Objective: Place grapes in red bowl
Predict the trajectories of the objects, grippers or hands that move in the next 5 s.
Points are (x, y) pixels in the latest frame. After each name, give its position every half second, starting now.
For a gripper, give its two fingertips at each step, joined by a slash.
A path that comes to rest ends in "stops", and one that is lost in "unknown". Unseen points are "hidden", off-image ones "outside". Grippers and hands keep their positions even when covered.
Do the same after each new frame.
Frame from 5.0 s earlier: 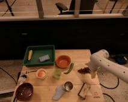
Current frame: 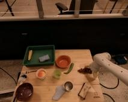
robot's right gripper: (94, 78)/(86, 68) (95, 78)/(86, 68) (96, 78)/(87, 68) (96, 78)/(87, 68) (97, 78)/(87, 68) (97, 77)/(87, 68) (97, 77)/(87, 68) stops

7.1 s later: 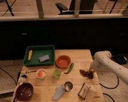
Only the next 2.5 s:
bunch of purple grapes: (87, 74) (87, 74) (89, 74) (91, 77) (92, 80) (92, 80)
robot's right gripper: (92, 73)/(91, 72) (93, 73)/(92, 72) (94, 72)/(93, 72) (95, 71)/(94, 71) (95, 70)/(94, 70) (94, 72)/(91, 70)

